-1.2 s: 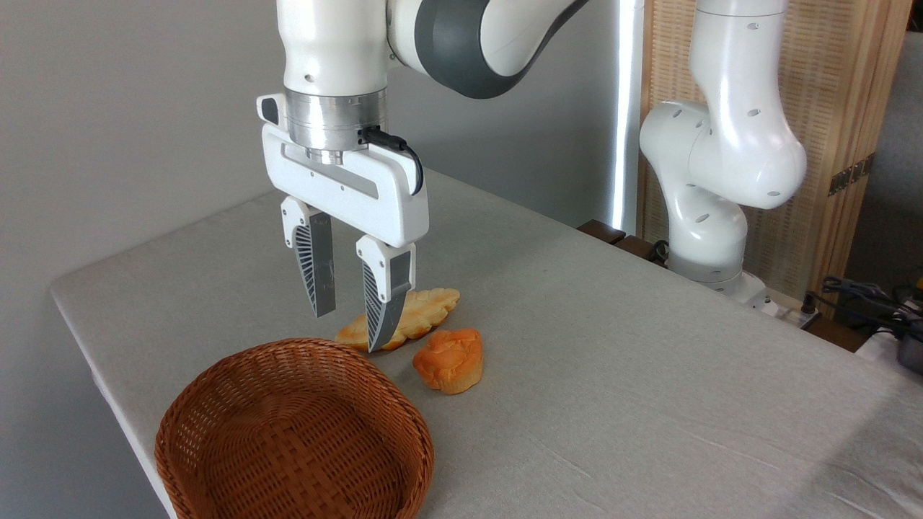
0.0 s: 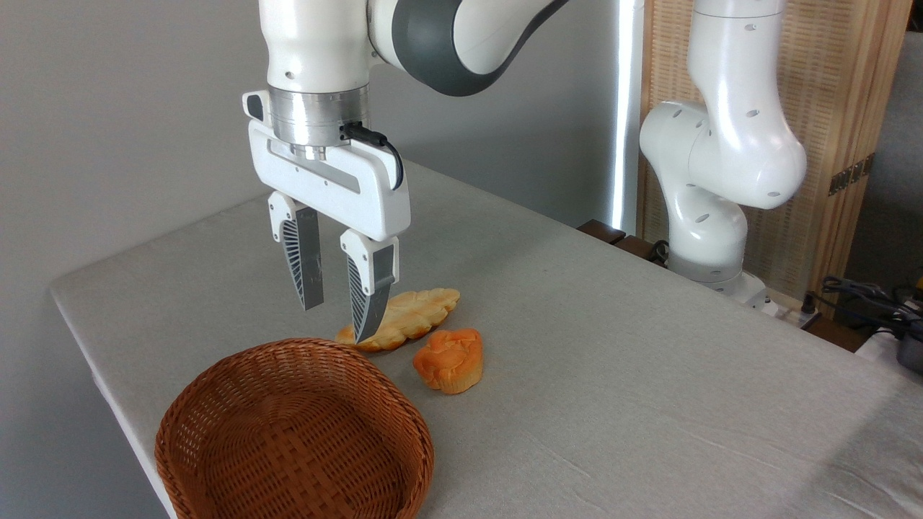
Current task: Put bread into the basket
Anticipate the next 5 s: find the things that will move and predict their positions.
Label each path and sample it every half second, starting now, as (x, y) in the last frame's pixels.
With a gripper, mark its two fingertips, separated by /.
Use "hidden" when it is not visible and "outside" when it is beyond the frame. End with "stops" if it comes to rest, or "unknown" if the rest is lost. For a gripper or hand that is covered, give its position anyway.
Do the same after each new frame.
round orange bread bun: (448, 360) (448, 360) (448, 360) (448, 360) (448, 360) (448, 360) (446, 360) (446, 356) (447, 358) (445, 359) (421, 349)
robot gripper: (313, 307)/(363, 342) (319, 306)/(370, 339) (328, 305)/(378, 337) (348, 303)/(395, 334) (423, 311)/(460, 347) (436, 329)/(471, 366) (435, 336)/(468, 375) (436, 343)/(468, 382) (437, 346)/(462, 380) (436, 347)/(455, 375) (412, 336)/(430, 360)

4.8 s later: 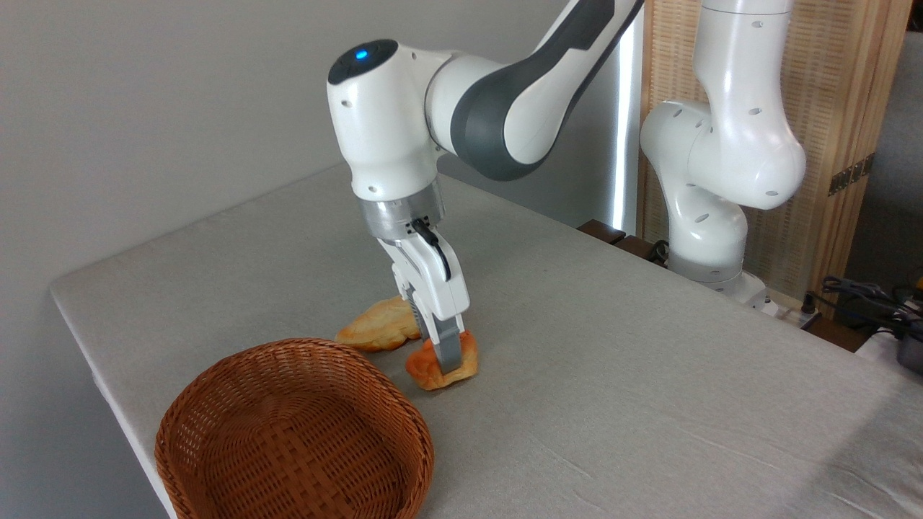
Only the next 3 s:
round orange bread bun: (443, 359) (388, 333) (335, 343) (294, 358) (274, 368) (271, 392) (284, 403)
robot gripper: (434, 346)/(450, 371) (378, 321)/(399, 343) (327, 332)/(346, 355) (287, 347)/(307, 372) (269, 350)/(288, 379) (265, 338)/(292, 382) (262, 321)/(293, 369)

